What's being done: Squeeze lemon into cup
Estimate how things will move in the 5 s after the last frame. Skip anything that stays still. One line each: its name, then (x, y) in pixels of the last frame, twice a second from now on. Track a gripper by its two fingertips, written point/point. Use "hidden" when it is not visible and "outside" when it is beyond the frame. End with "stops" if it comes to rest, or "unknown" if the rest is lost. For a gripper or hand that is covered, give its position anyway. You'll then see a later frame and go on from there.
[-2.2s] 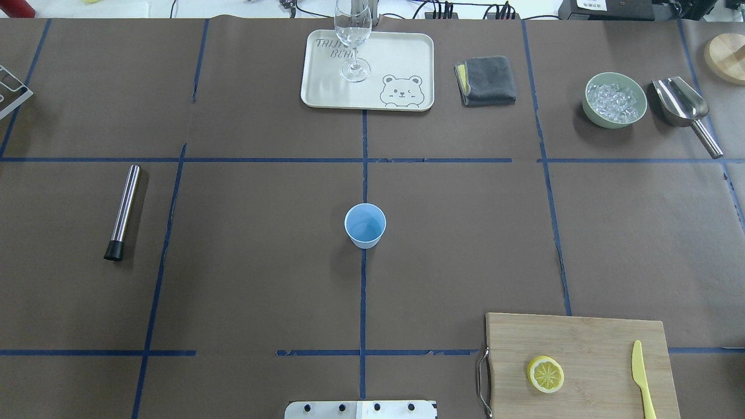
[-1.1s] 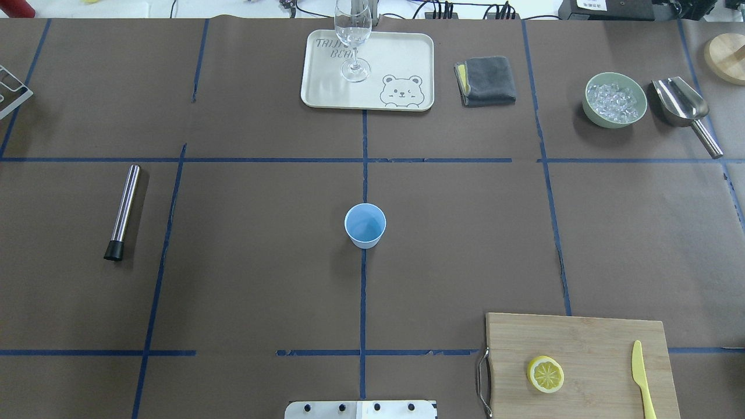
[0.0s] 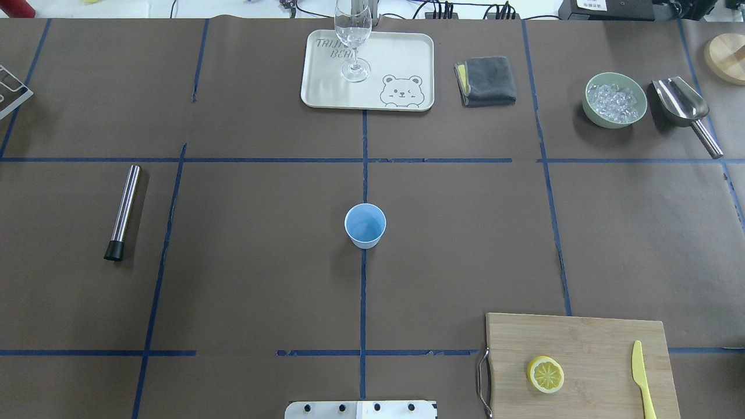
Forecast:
robot's right gripper: outside (672, 175)/(710, 158) (563, 209)/(606, 199) (519, 292)/(568, 287) (531, 347)/(578, 342) (523, 361)/(571, 355) (519, 368)/(566, 363) (516, 371)/(563, 366) (524, 371)/(568, 366) (524, 373)/(567, 369) (526, 375)/(564, 371)

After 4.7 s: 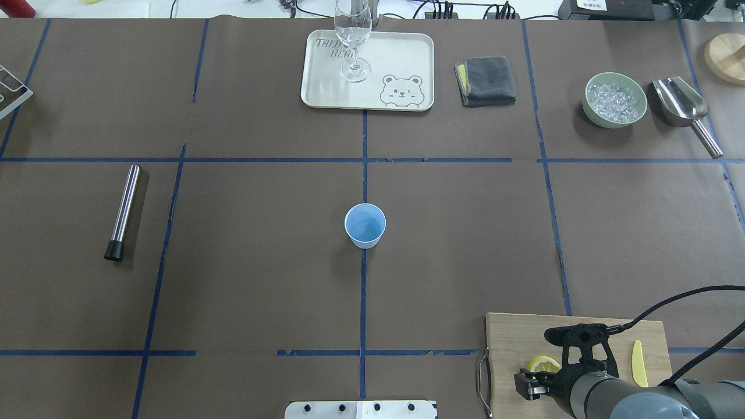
lemon slice: (546, 374) (544, 373) (542, 373) (524, 371) (470, 358) (425, 307) (381, 252) (376, 229) (364, 225) stops
lemon slice: (544, 374) (542, 373) (540, 373) (523, 371) (471, 362) hidden hidden (471, 371) stops
lemon slice: (542, 372) (541, 372) (540, 372) (525, 372) hidden hidden hidden hidden hidden hidden (526, 374)
robot's right gripper: (524, 375)/(566, 370) (526, 375)/(562, 371) (524, 374)/(556, 371) (504, 373)/(536, 370) (458, 364)/(477, 363) (408, 309)/(425, 310) (375, 248)/(388, 249) (370, 221)/(382, 222) (357, 216)/(368, 217) (345, 216)/(375, 217) (338, 214)/(387, 215)

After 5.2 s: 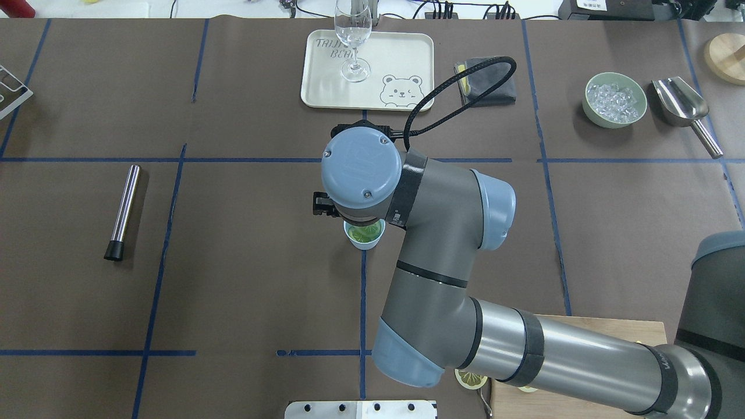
robot's left gripper: outside outside outside outside outside outside outside/(10, 133) (46, 64)/(84, 93) (96, 88)/(139, 99) (119, 140)/(161, 149) (104, 156)/(146, 164)
robot's right gripper: (347, 205)/(396, 205) (449, 164)/(497, 154) (621, 147)/(663, 126) outside outside outside outside outside stops

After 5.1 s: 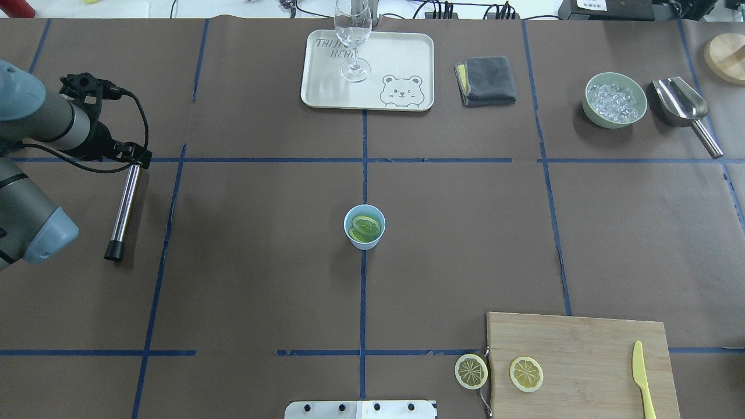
steel muddler with black tip: (123, 213) (123, 213) (123, 213) (123, 213) (119, 211) (142, 179) (165, 147) (189, 121) (240, 117) (300, 137) (363, 162)
robot's left gripper: (104, 156)/(146, 164) (105, 159)/(145, 167) (116, 165)/(150, 173) (126, 170)/(147, 174) (132, 170)/(144, 172) (155, 143)/(166, 147) (188, 100)/(198, 107) (211, 67)/(221, 78) (245, 70)/(253, 83) (322, 89)/(330, 104) (375, 120)/(384, 134)

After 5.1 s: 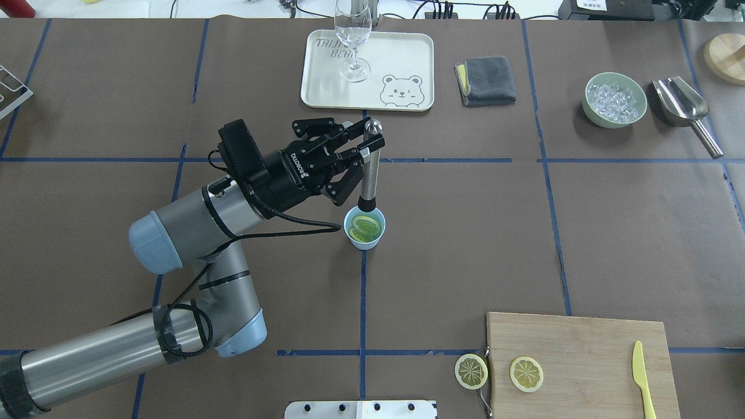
steel muddler with black tip: (370, 165) (371, 181) (366, 198) (366, 206) (369, 176) (364, 153) (321, 159) (247, 171) (172, 184) (135, 198) (132, 214)
robot's left gripper: (376, 124)/(385, 138) (378, 145)/(387, 159) (373, 164)/(381, 178) (372, 177)/(380, 190) (373, 134)/(382, 148) (386, 109)/(397, 123) (367, 125)/(377, 137) (303, 142)/(312, 154) (206, 142)/(217, 153) (152, 157)/(166, 163) (150, 172)/(164, 175)

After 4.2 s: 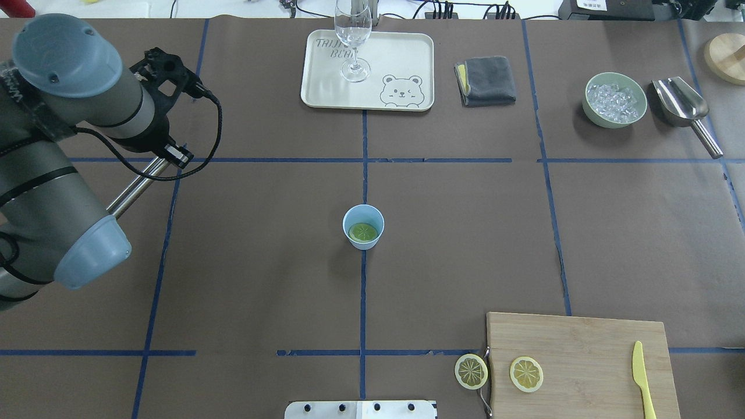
steel muddler with black tip: (136, 190) (133, 206) (130, 222) (130, 230) stops
robot's left gripper: (169, 149)/(181, 159) (149, 165)/(164, 169) (144, 179)/(158, 181) (137, 185)/(150, 188) (137, 187)/(150, 189) (125, 175)/(161, 183) (49, 133)/(93, 151) outside outside outside outside

